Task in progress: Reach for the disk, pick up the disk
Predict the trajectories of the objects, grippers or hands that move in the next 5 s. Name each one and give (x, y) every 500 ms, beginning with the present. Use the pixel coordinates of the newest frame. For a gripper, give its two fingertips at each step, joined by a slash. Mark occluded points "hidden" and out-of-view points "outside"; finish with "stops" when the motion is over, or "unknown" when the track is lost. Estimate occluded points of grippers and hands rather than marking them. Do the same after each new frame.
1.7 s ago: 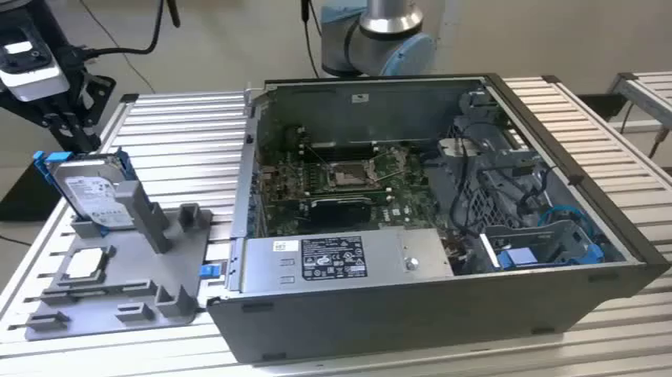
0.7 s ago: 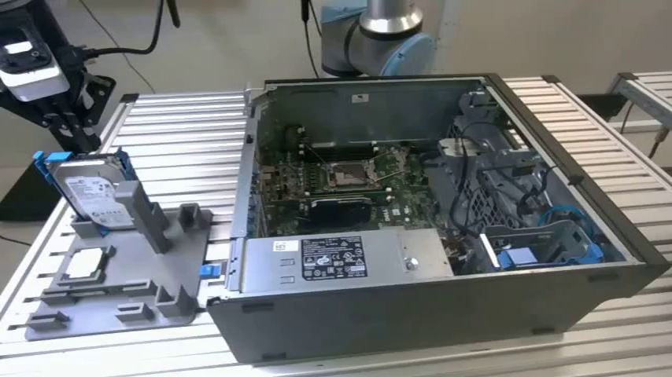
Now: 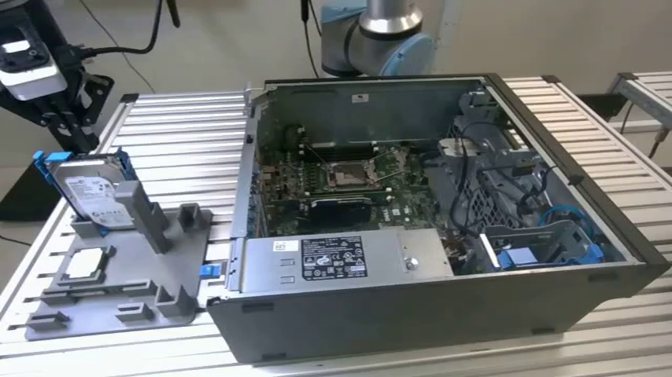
black robot gripper: (79, 154)/(88, 152) (66, 152)/(75, 150) (55, 150)/(64, 148) (49, 149)/(58, 147) stops

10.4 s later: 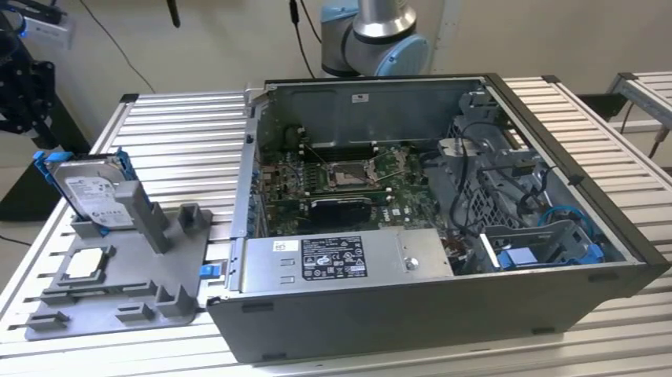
black robot gripper: (47, 149)/(52, 145) (48, 149)/(52, 145) (48, 149)/(52, 145) (48, 149)/(52, 145) (47, 150)/(52, 143) (45, 152)/(52, 141) (43, 154)/(54, 138) (41, 157)/(56, 135) (40, 160)/(57, 134) (43, 165)/(61, 139) (48, 171)/(65, 145)

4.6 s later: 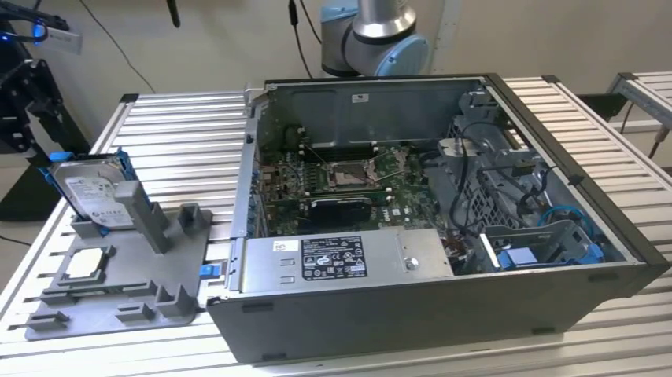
black robot gripper: (44, 167)/(62, 140) (49, 172)/(66, 146) (53, 176)/(70, 150) (57, 180)/(73, 154) (60, 184)/(77, 158) (64, 188)/(81, 162) (67, 191)/(83, 165) (70, 194)/(85, 168) (72, 196)/(87, 170) stops

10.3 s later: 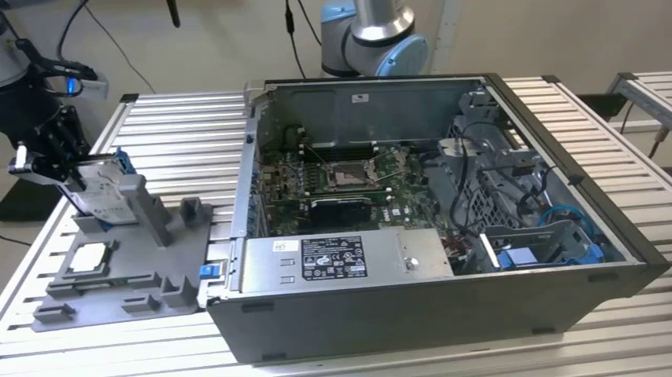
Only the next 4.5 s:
hard disk in blue caddy: (98, 188) (97, 188) (96, 187) (94, 184) (90, 177) (85, 170) (81, 163) (77, 157) (72, 150) (67, 143)
black robot gripper: (80, 191)/(85, 180) (79, 190)/(84, 179) (77, 189)/(83, 179) (74, 185)/(80, 175) (69, 178)/(75, 167) (63, 170)/(69, 160) (58, 163)/(64, 152) (53, 156)/(59, 145) (47, 150)/(54, 139) (42, 143)/(48, 133)

